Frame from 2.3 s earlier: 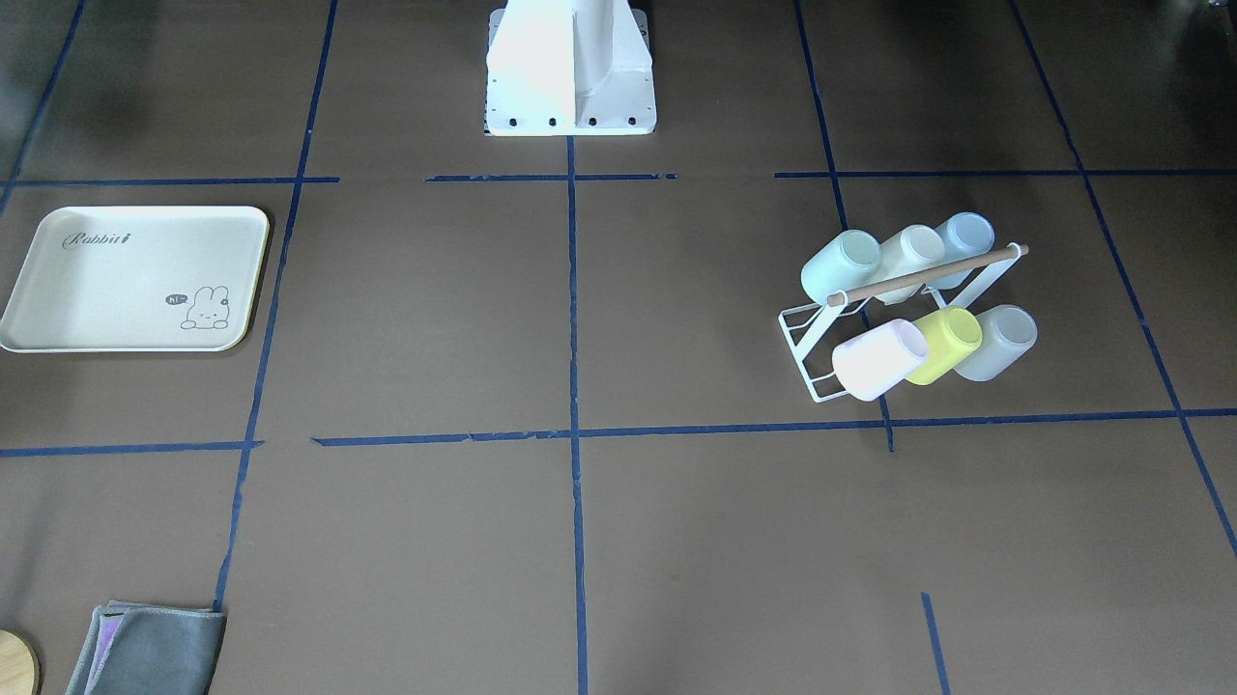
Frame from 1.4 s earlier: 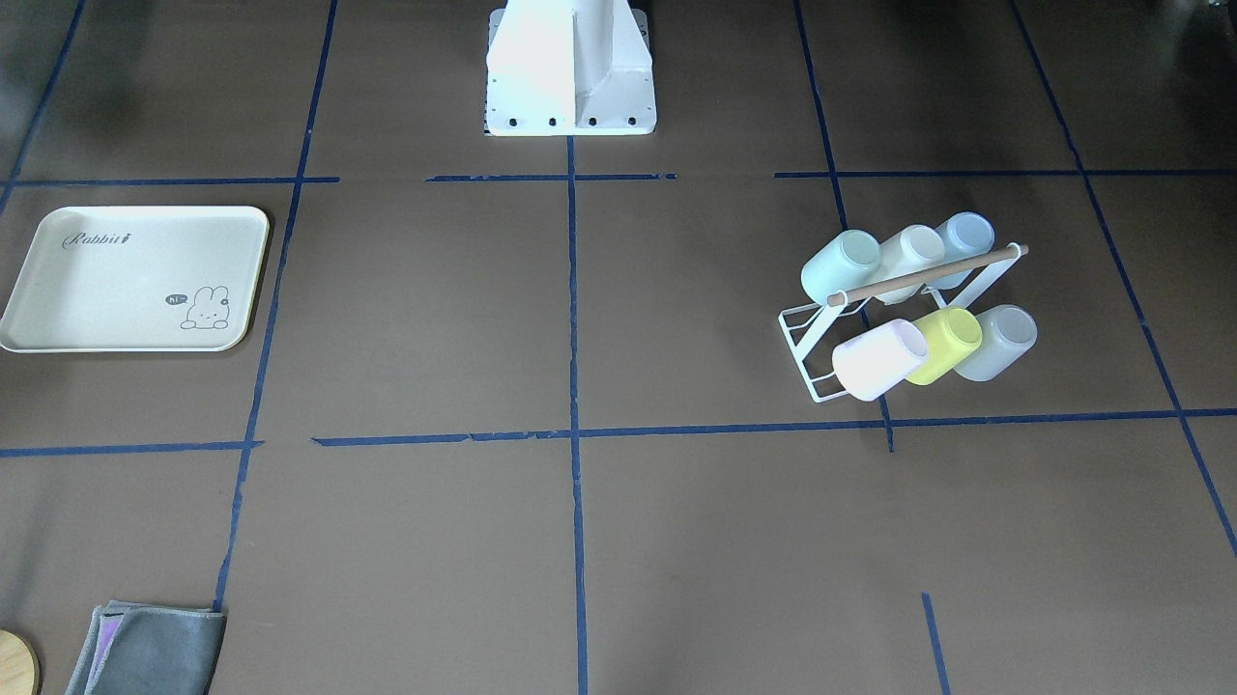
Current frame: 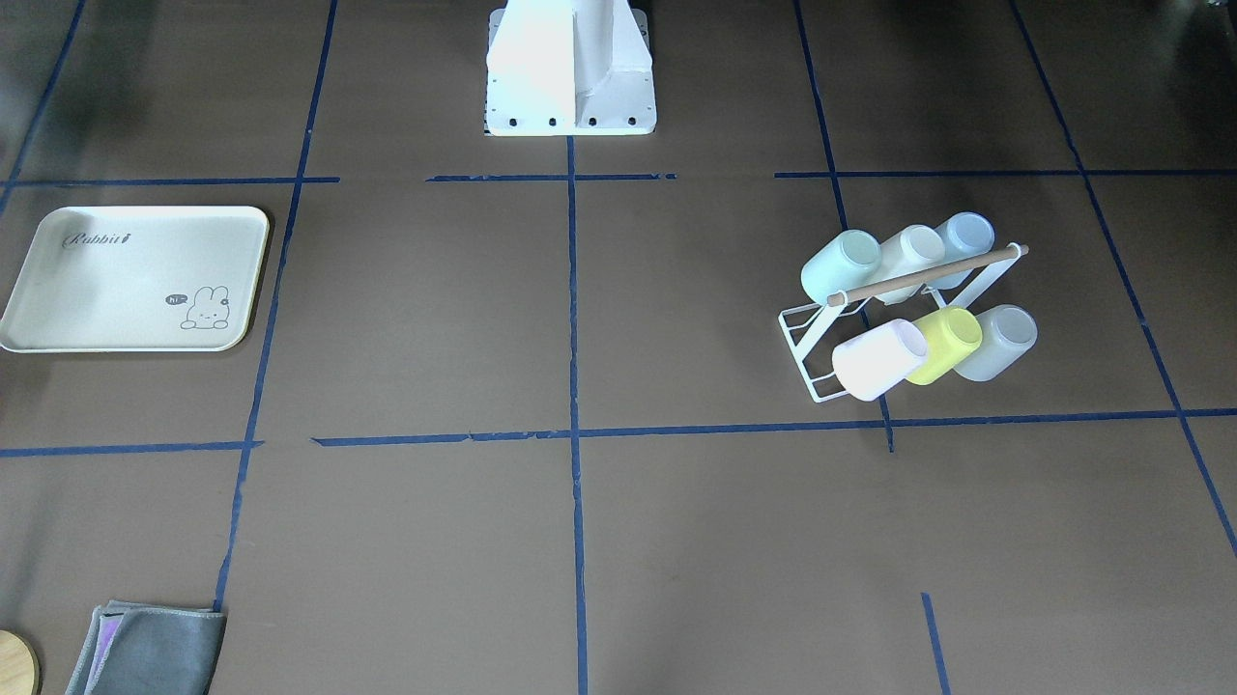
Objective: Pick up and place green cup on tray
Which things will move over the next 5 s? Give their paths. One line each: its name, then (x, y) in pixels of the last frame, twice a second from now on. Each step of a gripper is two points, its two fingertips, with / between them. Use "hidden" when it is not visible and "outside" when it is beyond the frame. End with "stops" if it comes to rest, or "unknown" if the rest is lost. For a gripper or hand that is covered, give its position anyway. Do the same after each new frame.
white rabbit-print tray: (135, 278) (135, 278) (135, 278) (135, 278) (135, 278) (134, 268) (187, 264) (299, 273) (408, 282) (481, 285) (555, 287)
robot's right gripper: outside outside (38, 286)/outside (42, 289)/(2, 293) (44, 287)/(13, 290) (29, 280)/(24, 280) (56, 272)/(52, 273) (142, 295)/(139, 296) (293, 296)/(290, 297) (419, 292)/(416, 292) (456, 288)/(453, 289)

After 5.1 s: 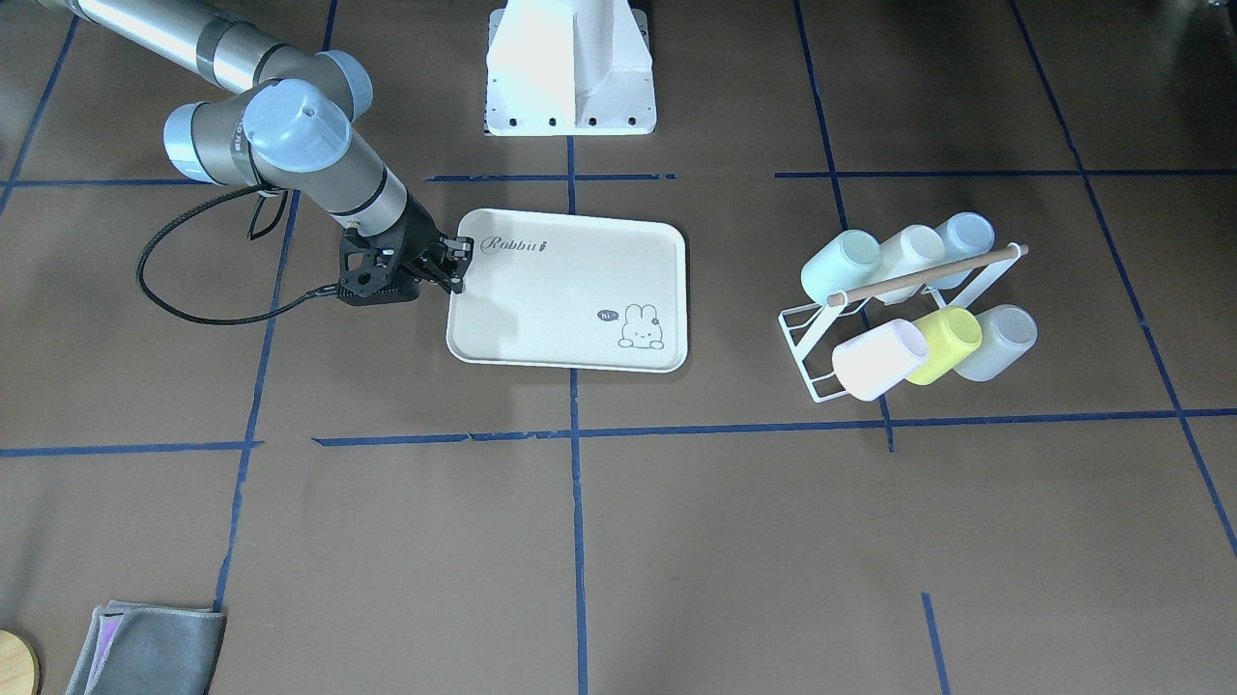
robot's left gripper: outside outside outside outside/(1173, 206) (1103, 231)/(1022, 192) (990, 241)/(911, 194) (887, 246)/(818, 202) (840, 240)/(805, 203) (823, 237)/(837, 202) (807, 229)/(849, 198) (791, 247)/(843, 216)
robot's right gripper: (458, 288)/(454, 288) (464, 284)/(450, 286) (434, 274)/(377, 280) (314, 280)/(253, 283) (244, 282)/(183, 285) (195, 286)/(134, 287) (106, 288)/(42, 289) (78, 284)/(13, 283) (55, 279)/outside stops

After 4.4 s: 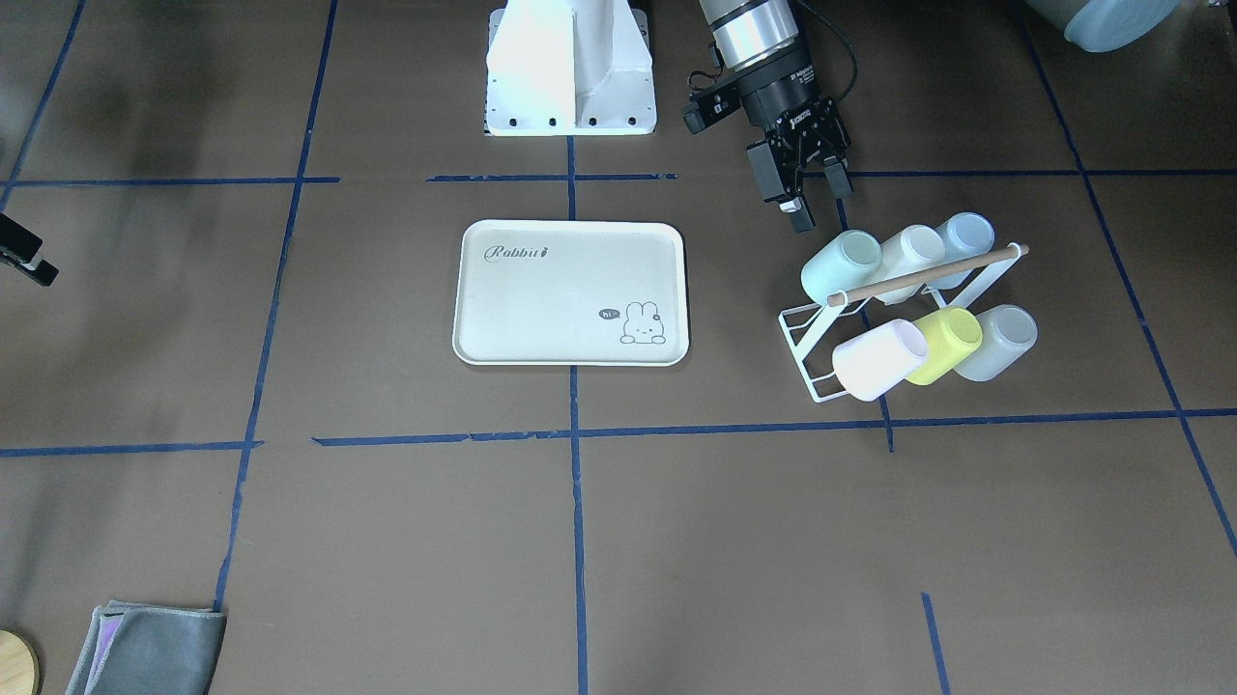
mint green cup: (841, 266) (841, 266) (841, 266) (841, 266) (841, 266) (842, 265) (845, 265) (847, 264) (849, 252) (857, 221) (864, 191)
robot's left gripper: (809, 230)/(845, 198) (792, 241)/(843, 211) (793, 256)/(846, 226) (799, 265)/(852, 235) (805, 278)/(858, 246) (816, 288)/(867, 256) (825, 298)/(876, 264) (826, 299)/(875, 267) (833, 294)/(873, 269) (841, 272)/(879, 249) (872, 236)/(910, 215)

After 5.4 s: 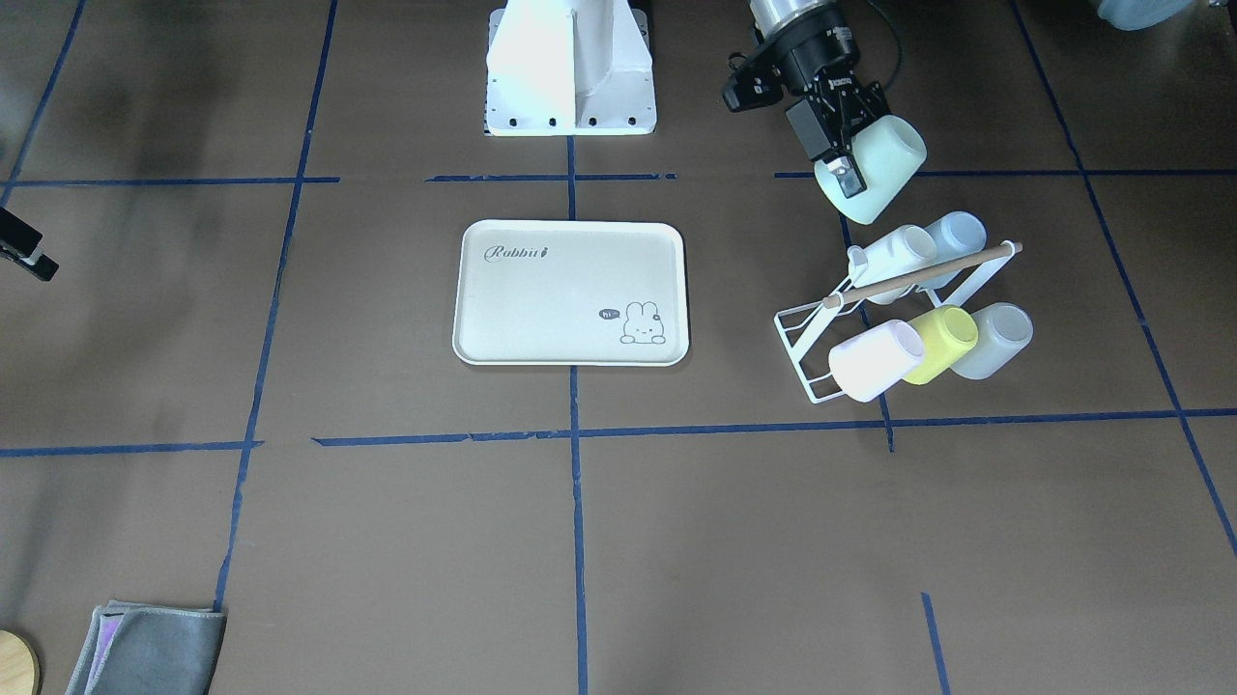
mint green cup: (870, 168) (792, 178) (714, 188) (661, 208) (637, 233) (617, 258) (595, 267) (574, 274) (567, 276) (562, 286) (557, 299)
robot's left gripper: (862, 196)/(893, 185) (800, 182)/(793, 185) (732, 204)/(695, 207) (689, 234)/(637, 226) (660, 258)/(603, 245) (639, 280)/(589, 268) (616, 295)/(566, 280) (596, 294)/(546, 275) (589, 293)/(541, 275) (592, 292)/(537, 271) (589, 288)/(531, 265)

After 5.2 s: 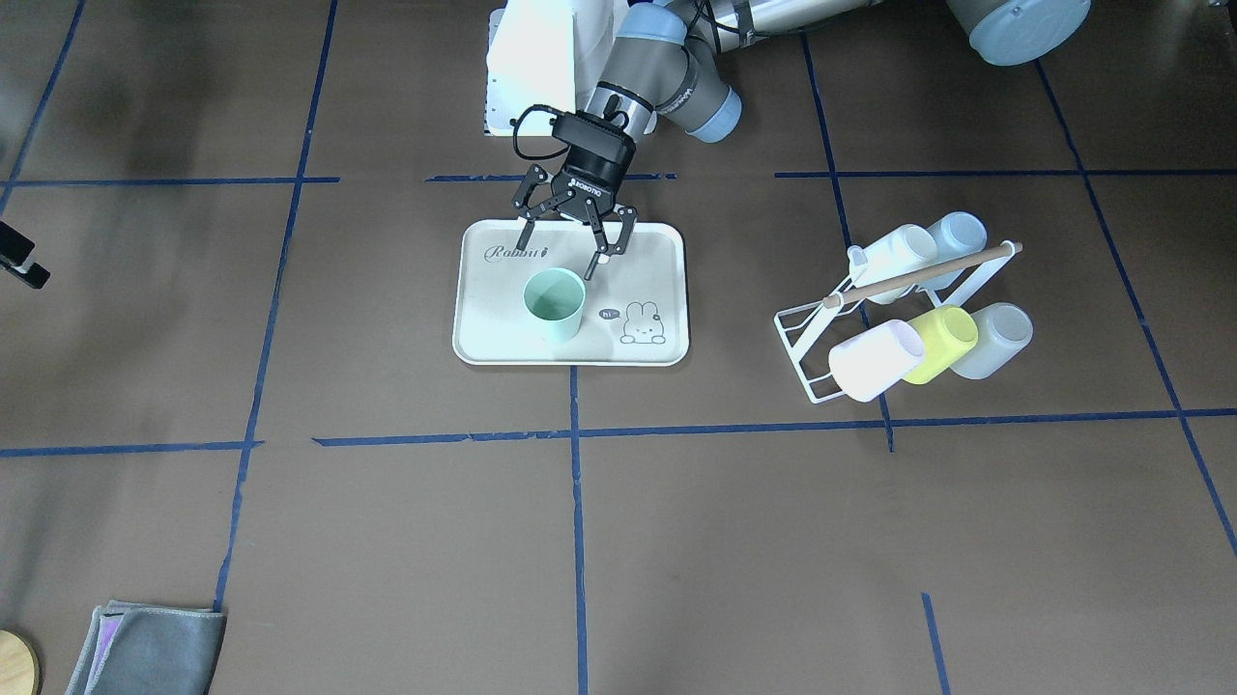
robot's left gripper: (582, 278)/(521, 250) (560, 233)/(495, 196) (596, 197)/(515, 163) (715, 244)/(615, 222) (892, 329)/(783, 317) (1111, 329)/(1008, 324) outside/(1208, 283) outside outside outside outside
robot's right gripper: (40, 281)/outside (40, 282)/outside (19, 284)/outside outside outside outside outside outside outside outside outside

